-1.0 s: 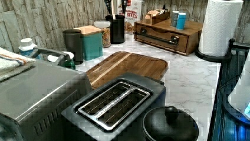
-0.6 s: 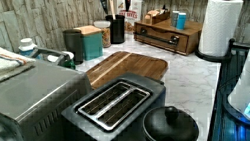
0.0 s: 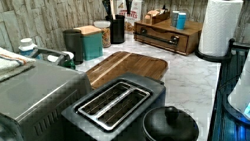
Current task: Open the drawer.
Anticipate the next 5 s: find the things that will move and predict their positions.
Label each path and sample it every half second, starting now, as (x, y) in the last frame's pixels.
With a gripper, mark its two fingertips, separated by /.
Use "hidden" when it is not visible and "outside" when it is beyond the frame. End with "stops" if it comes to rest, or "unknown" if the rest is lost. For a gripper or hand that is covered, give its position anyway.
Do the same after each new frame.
black two-finger robot gripper: (109, 16)/(129, 14) (111, 23)/(127, 20) (122, 23)/(137, 21) (132, 24)/(145, 21) (136, 26)/(149, 23) (140, 29)/(153, 25) (144, 32)/(157, 28) (144, 34)/(156, 29) (141, 39)/(154, 34) (140, 41)/(153, 36) (139, 44)/(152, 39)

